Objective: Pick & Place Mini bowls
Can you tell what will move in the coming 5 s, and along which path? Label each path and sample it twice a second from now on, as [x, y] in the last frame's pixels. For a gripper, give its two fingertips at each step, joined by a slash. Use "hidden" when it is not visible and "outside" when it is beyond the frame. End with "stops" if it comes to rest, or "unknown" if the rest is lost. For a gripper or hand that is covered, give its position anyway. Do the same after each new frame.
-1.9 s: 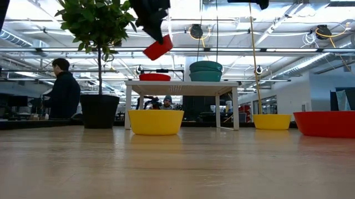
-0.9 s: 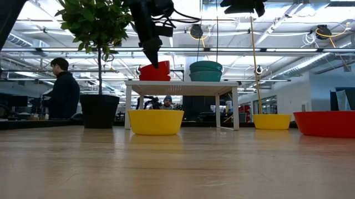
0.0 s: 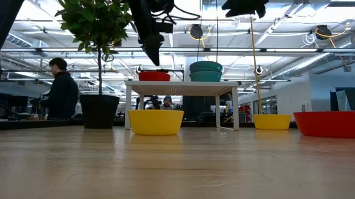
red mini bowl: [329, 124] [329, 124] [329, 124] [329, 122] [328, 114] [327, 120] [326, 124] [309, 119] [266, 117] [237, 123] [236, 123]
robot's left gripper: [158, 64]/[160, 66] [168, 50]/[170, 51] [177, 35]/[183, 31] [190, 9]/outside [195, 5]/outside [194, 12]/[202, 2] [194, 13]/[202, 3] [195, 8]/outside [193, 6]/outside [187, 6]/outside [195, 21]/[201, 11]
robot's right gripper: [222, 10]/[226, 16] [253, 42]/[257, 49] [303, 55]/[302, 62] [326, 111]/[328, 109] [336, 127]/[337, 127] [317, 102]/[319, 105] [326, 118]/[323, 118] [317, 110]/[317, 110] [275, 107]/[275, 107] [255, 101]/[249, 105] [298, 30]/[285, 46]

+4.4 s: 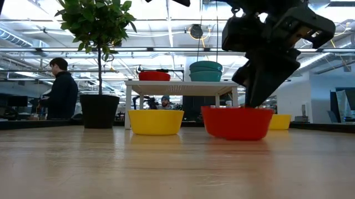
red mini bowl: [237, 123] [236, 123] [236, 124] [236, 124] [227, 89] [209, 50] [170, 39] [156, 60] [155, 66] [155, 72] [155, 75]
robot's left gripper: [190, 5]/outside [192, 13]/[199, 2] [231, 61]/[233, 55] [225, 115]/[225, 120] [216, 119]/[216, 119] [214, 41]/[215, 41] [177, 36]/[177, 36] [164, 58]/[164, 58] [163, 65]/[163, 65] [161, 66]/[163, 67] [166, 57]/[169, 58]
robot's right gripper: [253, 105]/[250, 107] [287, 41]/[275, 56] outside/[303, 20] [321, 0]/[305, 21] [320, 2]/[305, 20] [311, 5]/[299, 21] [276, 6]/[270, 20] [259, 17]/[257, 29] [253, 23]/[252, 33] [252, 24]/[252, 34] [251, 26]/[250, 35]

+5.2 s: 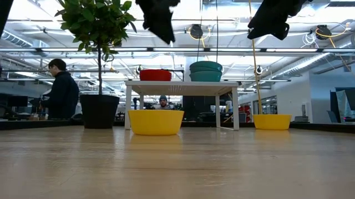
yellow mini bowl: hidden hidden hidden hidden hidden hidden hidden hidden [180, 61] [180, 65] [179, 70]
robot's left gripper: [171, 44]/[175, 43] [137, 23]/[145, 8] outside outside outside outside outside [177, 16]/[178, 16] [185, 56]/[185, 56] [181, 66]/[181, 66] [180, 64]/[182, 65]
robot's right gripper: [249, 28]/[249, 37] [250, 29]/[248, 37] [254, 26]/[251, 35] [254, 26]/[251, 35] [254, 26]/[251, 35] [254, 26]/[251, 35] [254, 26]/[251, 35] [253, 26]/[251, 35] [245, 19]/[244, 29] stops

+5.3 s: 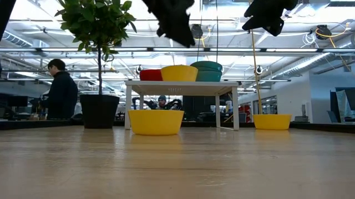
yellow mini bowl: [156, 122] [156, 122] [156, 122] [156, 122] [162, 111] [176, 87] [194, 48] [180, 56] [176, 62] stops
robot's left gripper: [191, 47]/[195, 45] [187, 29]/[191, 19] [163, 39]/[166, 27] [150, 89]/[146, 91] [144, 116]/[142, 118] [145, 114]/[145, 114] [194, 42]/[194, 42] [185, 50]/[185, 50] [181, 56]/[181, 56] [180, 56]/[182, 56] [177, 28]/[181, 25]
robot's right gripper: [244, 18]/[244, 28] [245, 18]/[244, 28] [245, 18]/[243, 28] [245, 18]/[243, 28] [245, 18]/[243, 28] [246, 19]/[244, 28] [248, 20]/[246, 30] [258, 47]/[259, 53] [260, 56]/[261, 61] [258, 62]/[259, 66] [256, 85]/[260, 86]

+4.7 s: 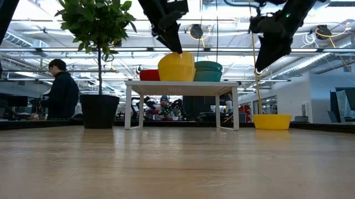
yellow mini bowl: [272, 122] [272, 122] [272, 122] [272, 122] [274, 121] [278, 119] [276, 115] [252, 103] [228, 91] [218, 94] [217, 107]
robot's left gripper: [179, 54]/[182, 53] [177, 0]/outside outside outside outside outside outside outside outside outside [177, 6]/outside
robot's right gripper: [256, 67]/[259, 69] [259, 97]/[265, 96] [260, 114]/[266, 113] [267, 112]/[270, 111] [276, 100]/[280, 99] [274, 121]/[277, 118] [280, 120]/[280, 120] [262, 69]/[262, 69] [251, 60]/[251, 60] [218, 104]/[217, 104] [235, 74]/[232, 79]

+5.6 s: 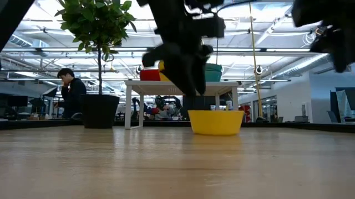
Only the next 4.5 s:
yellow mini bowl: [176, 62] [176, 62] [176, 62] [177, 64] [177, 70] stops
yellow mini bowl: [216, 122] [215, 122] [203, 72] [189, 26] [180, 47] [173, 55] [174, 59] [176, 67] stops
robot's left gripper: [203, 93]/[194, 98] [204, 123]/[197, 129] [195, 95]/[194, 95] [190, 23]/[190, 23] [185, 48]/[185, 48] [180, 54]/[181, 54] [178, 58]/[178, 58] [183, 51]/[186, 51] [186, 21]/[190, 16] outside
robot's right gripper: [348, 62]/[337, 71] outside outside outside outside outside outside outside outside outside

